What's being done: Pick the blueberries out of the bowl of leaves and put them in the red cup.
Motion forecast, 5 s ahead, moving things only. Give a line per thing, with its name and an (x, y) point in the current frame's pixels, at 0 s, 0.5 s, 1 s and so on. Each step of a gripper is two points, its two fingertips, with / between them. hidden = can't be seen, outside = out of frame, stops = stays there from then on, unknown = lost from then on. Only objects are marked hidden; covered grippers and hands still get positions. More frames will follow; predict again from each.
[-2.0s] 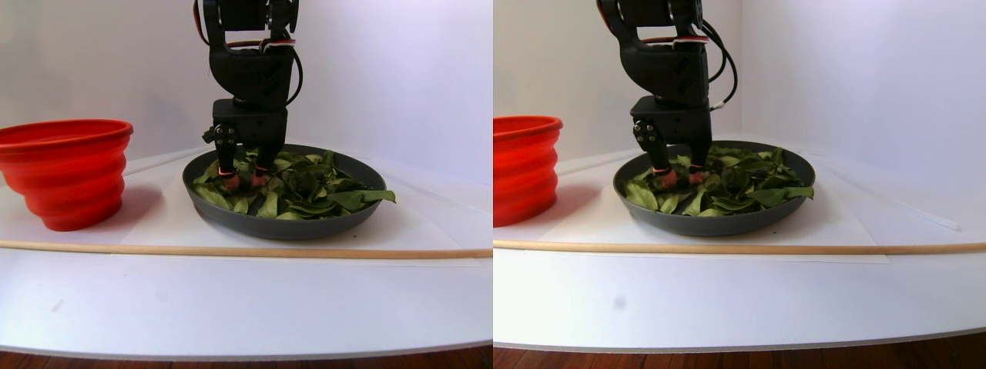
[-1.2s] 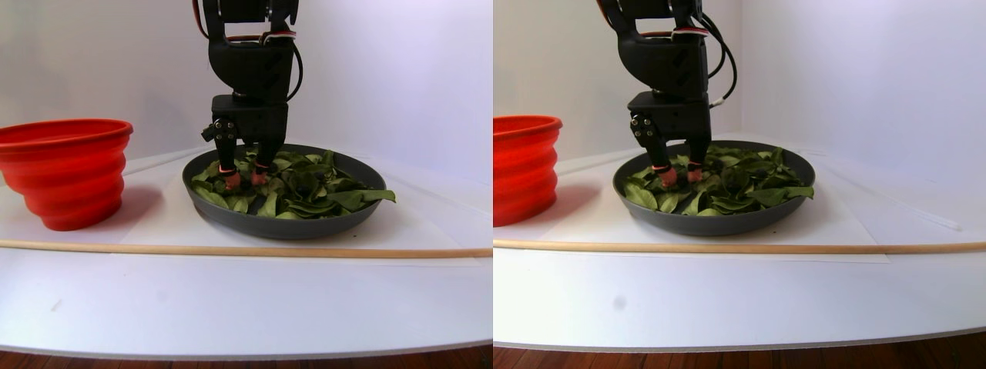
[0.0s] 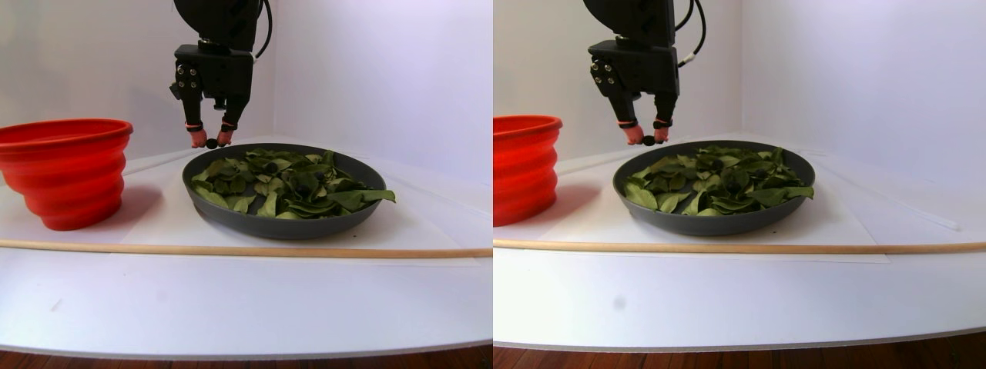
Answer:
dark blueberry: (211, 143) (185, 126) (160, 108) (130, 98) (97, 92) hidden hidden hidden hidden hidden hidden
black gripper with pink fingertips: (202, 148)/(222, 145) (175, 130)/(197, 129) (148, 112)/(172, 112) (116, 100)/(143, 103) (82, 92)/(113, 98) (105, 95)/(137, 100) (129, 97)/(161, 101) (153, 100)/(185, 103) (176, 111)/(206, 112) (199, 122)/(227, 122) (218, 133)/(245, 131)

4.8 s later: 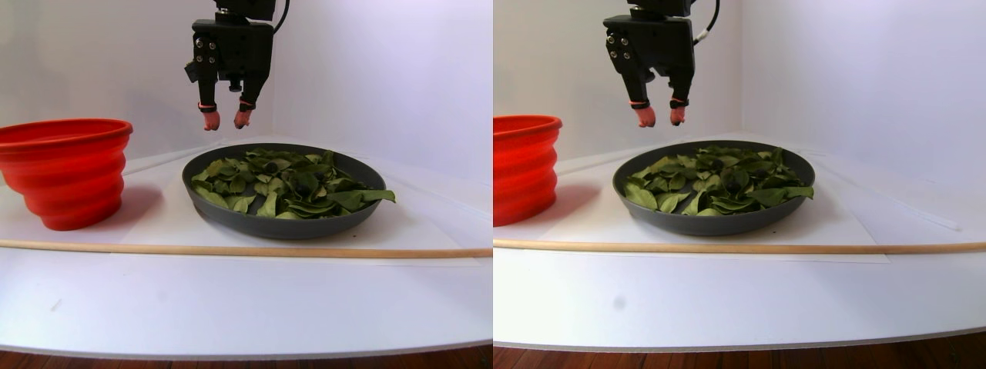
black gripper with pink fingertips: (213, 129)/(240, 128) (227, 138)/(252, 136) (241, 147)/(265, 144) (253, 156)/(277, 152) (260, 163)/(283, 159) (259, 166)/(284, 162) stops

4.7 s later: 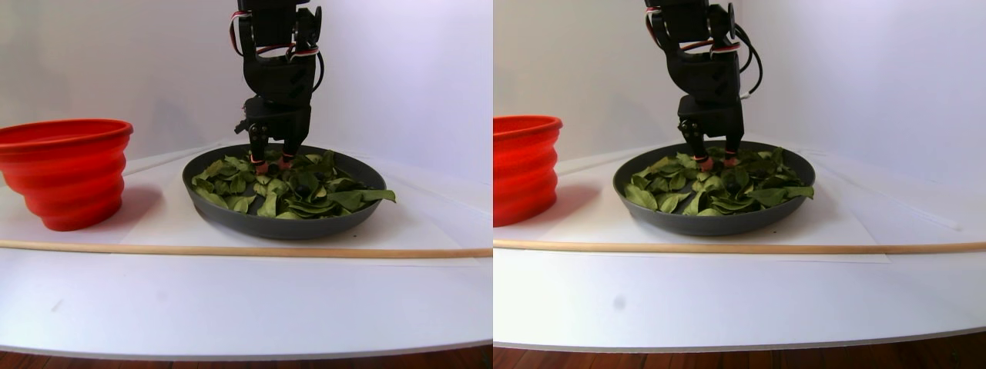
dark blueberry: (273, 168) (270, 165) (262, 156) (249, 145) (230, 133) (207, 121) (178, 109) (151, 99) (122, 90) (105, 86) hidden
black gripper with pink fingertips: (263, 172)/(285, 169) (259, 169)/(280, 166) (251, 161)/(273, 158) (239, 150)/(259, 148) (220, 137)/(241, 136) (196, 124)/(218, 124) (166, 113)/(191, 113) (138, 101)/(165, 104) (108, 91)/(138, 97) (95, 89)/(126, 96) (108, 94)/(142, 100)

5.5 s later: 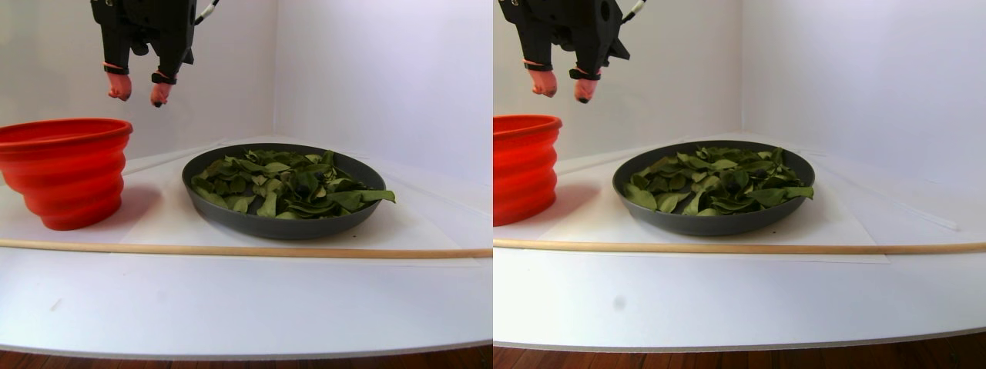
black gripper with pink fingertips: (122, 98)/(157, 105) (154, 100)/(186, 103) (177, 103)/(208, 105) (205, 109)/(236, 109) (223, 117)/(251, 116) (240, 120)/(268, 117) (257, 127)/(286, 124) (270, 139)/(299, 136) (279, 152)/(309, 148) (284, 164)/(314, 160) (287, 174)/(316, 170)

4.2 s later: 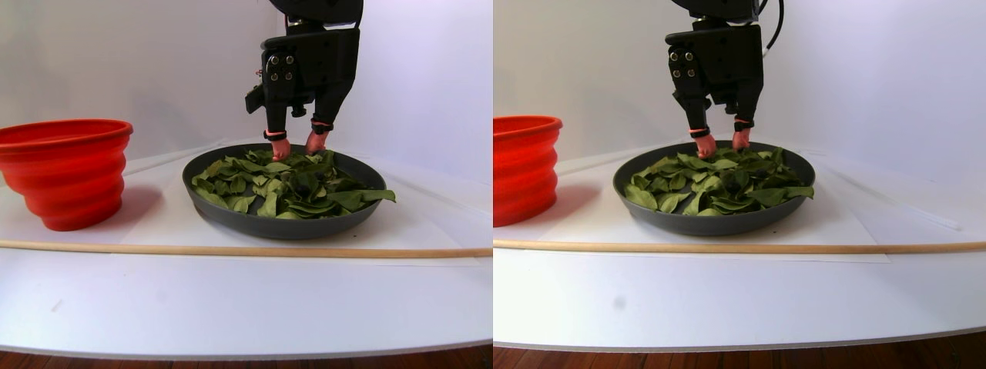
dark blueberry: (303, 183) (303, 183) (303, 183) (303, 183) (303, 183) (303, 184) (303, 187) (302, 189) (302, 189) (294, 174) (279, 160)
black gripper with pink fingertips: (282, 158)/(313, 154) (285, 168)/(315, 164) (288, 178)/(317, 174) (288, 184)/(317, 178) (288, 189)/(318, 185) (288, 192)/(319, 187) (289, 196)/(318, 191) (290, 198)/(316, 194) (290, 198)/(314, 194) (282, 180)/(307, 175) (267, 166)/(291, 162)

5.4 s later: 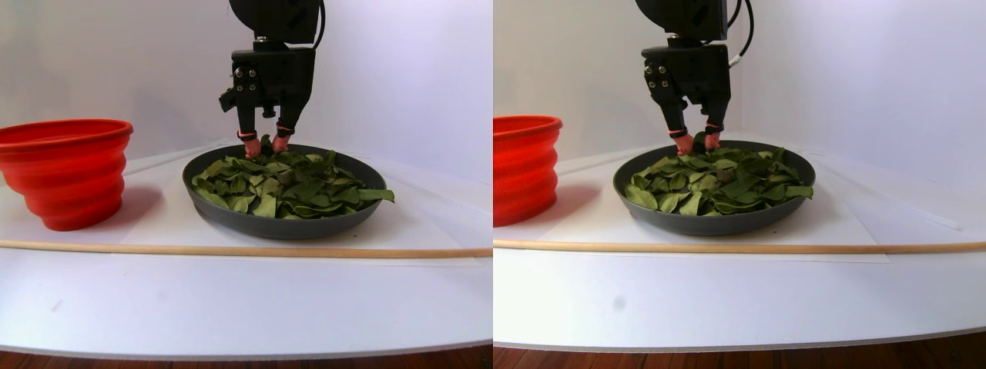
black gripper with pink fingertips: (254, 155)/(279, 152) (235, 144)/(260, 142) (216, 133)/(241, 132) (209, 132)/(234, 131) (218, 147)/(245, 145) (223, 163)/(253, 159) (219, 178)/(250, 173) (221, 184)/(251, 179) stops

